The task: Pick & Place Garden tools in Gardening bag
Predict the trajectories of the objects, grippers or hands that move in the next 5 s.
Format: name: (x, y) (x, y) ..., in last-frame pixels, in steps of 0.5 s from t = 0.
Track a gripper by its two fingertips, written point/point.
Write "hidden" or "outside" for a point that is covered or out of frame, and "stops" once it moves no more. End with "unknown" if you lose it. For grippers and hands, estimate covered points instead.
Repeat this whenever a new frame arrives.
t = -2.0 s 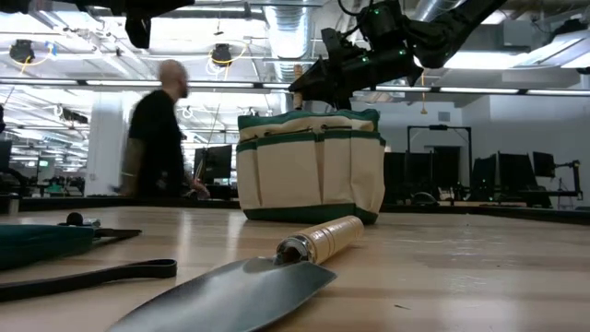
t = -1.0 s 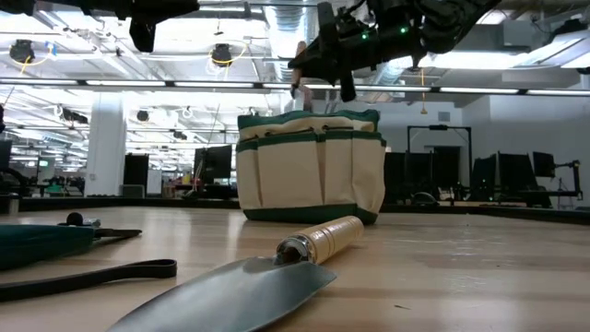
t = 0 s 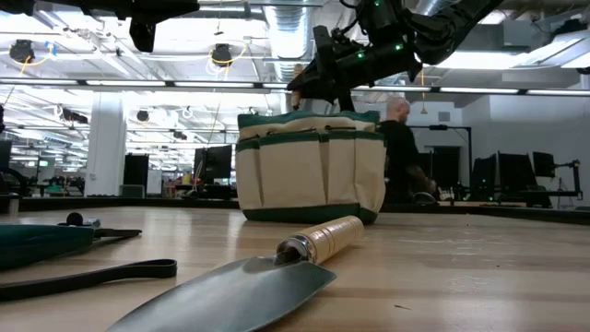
small wooden-handled garden tool: (294, 113) (298, 113) (297, 107) (296, 102) (292, 106) (287, 112) (279, 123) (278, 122) (280, 123) (281, 125) (281, 131)
robot's right gripper: (289, 86)/(291, 90) (293, 90)/(297, 94) (284, 58)/(287, 62) (288, 76)/(291, 80) (286, 78)/(289, 82) (278, 88)/(281, 92) (271, 100)/(274, 104) (270, 100)/(274, 104) (266, 84)/(269, 89) (271, 101)/(274, 105) (272, 111)/(274, 115)

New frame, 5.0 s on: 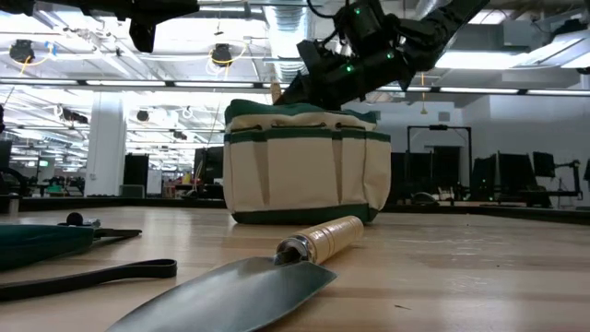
robot's left gripper: (196, 5)/(196, 4) (196, 5)/(196, 4) (196, 5)/(196, 4) (196, 5)/(196, 4) (196, 16)/(196, 13) (187, 56)/(189, 44) (187, 65)/(189, 52) (188, 64)/(190, 51) stops
robot's right gripper: (272, 111)/(274, 115) (271, 119)/(273, 123) (268, 106)/(272, 123) (274, 76)/(276, 93) (378, 54)/(380, 71) (535, 40)/(538, 63) outside outside outside outside outside

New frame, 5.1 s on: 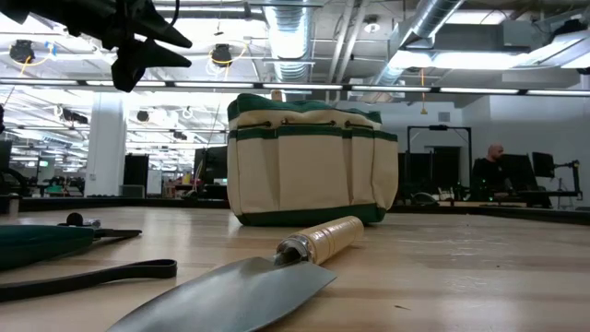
narrow wooden-handled trowel: hidden hidden hidden (390, 30) hidden hidden (376, 4) (366, 36) (364, 60) stops
robot's left gripper: (189, 60)/(191, 47) (189, 60)/(191, 47) (189, 60)/(191, 47) (189, 60)/(191, 47) (189, 59)/(191, 46) (190, 58)/(191, 46) (190, 55)/(190, 42) (190, 57)/(191, 44) (190, 57)/(191, 44) (190, 56)/(191, 44) (208, 77)/(211, 67)
robot's right gripper: outside outside outside (429, 51)/(432, 56) (354, 23)/(358, 27) outside outside (374, 38)/(376, 43) (358, 61)/(361, 65) (365, 65)/(368, 68) (360, 65)/(364, 68)

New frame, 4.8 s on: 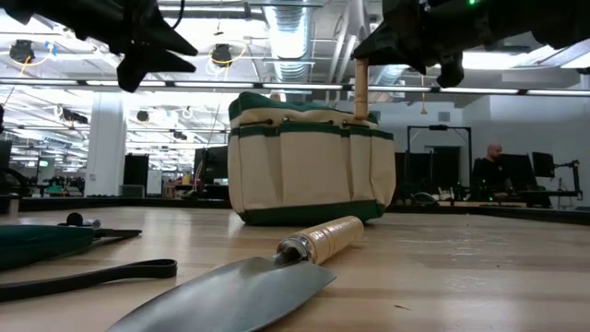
narrow wooden-handled trowel: (361, 58) (361, 62) (361, 65) (359, 69) (350, 76) (342, 80) (342, 97) (343, 120) (351, 127) (360, 122) (360, 122)
robot's left gripper: (194, 66)/(196, 55) (208, 118)/(213, 116) (251, 142)/(252, 142) (262, 134)/(263, 134) (264, 132)/(264, 132) (265, 131)/(265, 130) (265, 130)/(265, 129) (265, 130)/(265, 129) (265, 130)/(265, 129) (257, 101)/(257, 101) (243, 94)/(243, 94)
robot's right gripper: (360, 57)/(363, 60) (361, 65)/(364, 67) (361, 64)/(364, 67) (358, 68)/(362, 71) (349, 71)/(353, 73) (340, 68)/(344, 70) (340, 97)/(345, 99) (346, 120)/(350, 122) (348, 130)/(357, 132) (353, 62)/(371, 73) (362, 80)/(378, 98)

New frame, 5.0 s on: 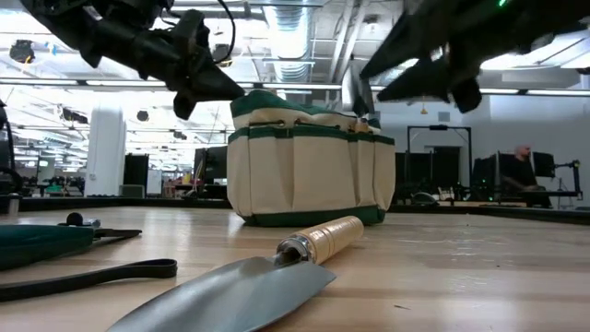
wide wooden-handled trowel: (256, 276) (256, 276) (256, 276) (256, 276) (263, 278) (312, 280) (455, 267) (462, 210) (379, 124) (314, 57) (318, 72)
robot's left gripper: (243, 94)/(243, 94) (220, 43)/(220, 43) (208, 18)/(208, 17) (207, 14)/(207, 13) (206, 17)/(206, 16) stops
robot's right gripper: (362, 80)/(378, 98) (449, 23)/(478, 69) (339, 104)/(379, 129) (351, 147)/(384, 160) (314, 178)/(346, 194) (326, 231)/(361, 245) (403, 252)/(418, 255) (361, 135)/(371, 139) (316, 3)/(322, 7) (307, 8)/(314, 12) (309, 24)/(315, 27)

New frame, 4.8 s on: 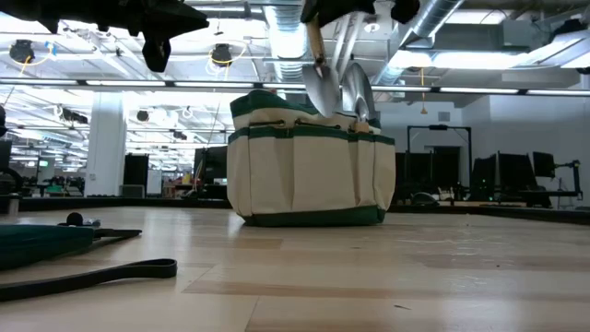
wide wooden-handled trowel: (320, 63) (316, 85) (317, 95) (320, 103) (319, 111) (316, 118) (318, 118) (313, 118) (308, 118) (302, 118) (302, 118)
robot's left gripper: (206, 20)/(206, 20) (206, 20)/(206, 20) (206, 21)/(206, 21) (206, 21)/(206, 21) (206, 22)/(206, 21) (206, 21)/(206, 21) (206, 21)/(206, 21) (206, 21)/(206, 21) (195, 5)/(195, 5) (134, 37)/(134, 37) outside
robot's right gripper: (309, 17)/(315, 20) (306, 36)/(313, 38) (298, 47)/(304, 49) (309, 65)/(315, 68) (308, 71)/(316, 73) (302, 82)/(313, 85) (295, 89)/(310, 92) (268, 19)/(298, 23) outside outside outside

